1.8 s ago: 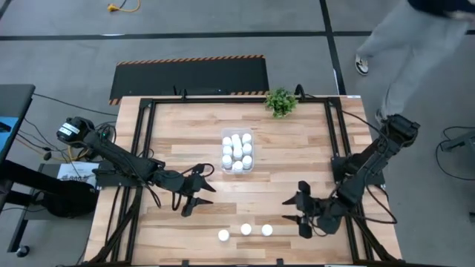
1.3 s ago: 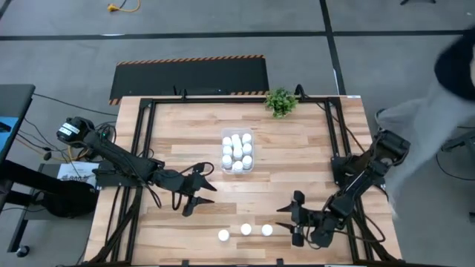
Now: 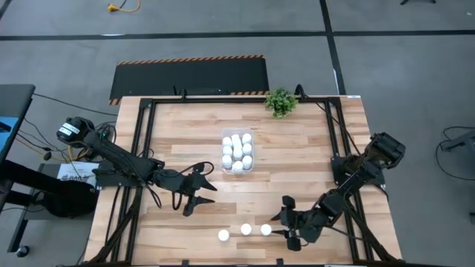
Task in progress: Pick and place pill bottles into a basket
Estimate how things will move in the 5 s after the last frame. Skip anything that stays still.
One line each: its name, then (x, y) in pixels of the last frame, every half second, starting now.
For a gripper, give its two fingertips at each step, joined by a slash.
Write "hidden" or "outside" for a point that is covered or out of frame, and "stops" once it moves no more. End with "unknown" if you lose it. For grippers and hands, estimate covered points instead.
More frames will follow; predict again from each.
white pill bottle: (266, 230) (265, 229) (265, 229) (264, 229) (264, 228) (263, 228) (263, 228) (263, 228) (261, 225) (259, 205) (251, 182)
robot's right gripper: (272, 231)/(271, 221) (271, 234)/(269, 223) (269, 233)/(268, 223) (268, 232)/(266, 219) (268, 234)/(265, 221) (264, 235)/(261, 223) (263, 235)/(260, 222) (262, 235)/(259, 222) (261, 232)/(258, 223) (259, 212)/(257, 203) (251, 181)/(249, 172)

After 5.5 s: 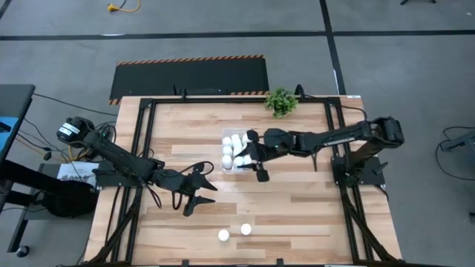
white pill bottle: (239, 162) (232, 154) (232, 159) (232, 159) (231, 158) (231, 157) (226, 160) (228, 161) (229, 161) (237, 156) (235, 158)
robot's right gripper: (238, 167)/(236, 158) (230, 159)/(229, 151) (231, 164)/(229, 156) (231, 166)/(229, 157) (230, 164)/(228, 155) (230, 163)/(228, 154) (227, 167)/(225, 159) (228, 169)/(227, 161) (229, 167)/(227, 159) (235, 162)/(233, 153) (234, 166)/(232, 156)

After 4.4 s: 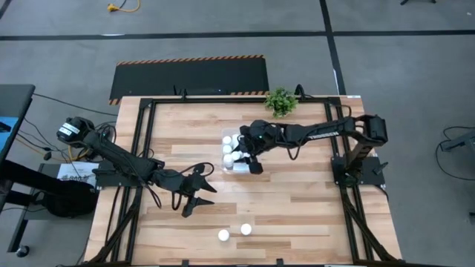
robot's right gripper: (234, 162)/(232, 153) (233, 165)/(231, 156) (235, 166)/(232, 154) (253, 158)/(252, 146) (263, 196)/(260, 184) (257, 221)/(255, 208) (254, 228)/(253, 215) (254, 235)/(251, 221) (252, 232)/(249, 219) (251, 233)/(247, 220) (248, 235)/(244, 222)

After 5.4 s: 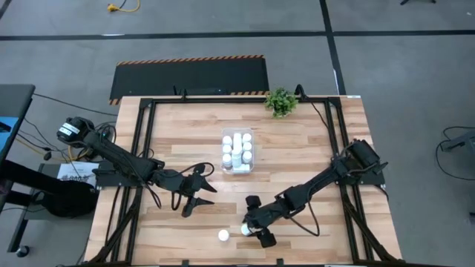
white pill bottle: (246, 229) (246, 229) (246, 228) (244, 212) (241, 185) (239, 161) (238, 142) (237, 135) stops
robot's left gripper: (217, 193)/(215, 203) (217, 193)/(215, 203) (217, 193)/(214, 203) (217, 193)/(214, 203) (217, 193)/(214, 203) (217, 193)/(214, 203) (217, 193)/(214, 203) (217, 193)/(214, 203) (217, 198)/(213, 209) (224, 214)/(220, 224) (222, 223)/(218, 232)
robot's right gripper: (247, 236)/(243, 223) (246, 236)/(242, 223) (245, 234)/(242, 224) (244, 228)/(241, 220) (239, 202)/(236, 194) (238, 158)/(236, 150) (236, 136)/(235, 129) (234, 141)/(234, 133) (240, 143)/(239, 132) (263, 142)/(262, 132) (269, 147)/(269, 136)

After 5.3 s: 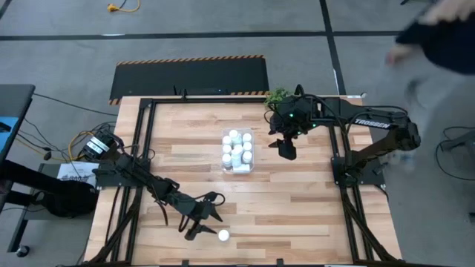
white pill bottle: (223, 235) (223, 235) (223, 235) (223, 235) (223, 235) (224, 235) (225, 233) (231, 215) (236, 163) (239, 147) (240, 145)
robot's left gripper: (222, 222)/(217, 233) (225, 223)/(217, 238) (228, 227)/(220, 242) (229, 226)/(220, 241) (230, 227)/(221, 242) (230, 229)/(222, 240) (230, 230)/(225, 237) (234, 216)/(229, 223) (241, 158)/(239, 166) (242, 140)/(241, 148) (242, 140)/(241, 150)

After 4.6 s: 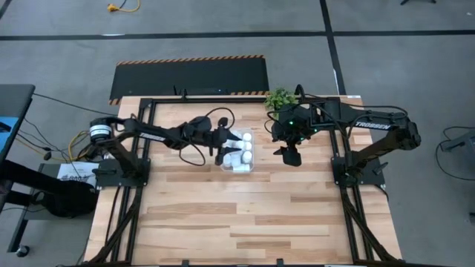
robot's left gripper: (242, 141)/(241, 149) (242, 140)/(241, 150) (239, 134)/(239, 146) (219, 141)/(218, 154) (203, 158)/(202, 171) (201, 166)/(199, 178) (201, 172)/(197, 184) (200, 174)/(196, 185) (192, 177)/(189, 188) (193, 168)/(191, 180) (192, 168)/(190, 179)
robot's right gripper: (274, 154)/(273, 143) (274, 154)/(274, 143) (274, 154)/(274, 143) (278, 163)/(275, 151) (285, 173)/(282, 162) (286, 174)/(284, 163) (286, 174)/(284, 163) stops

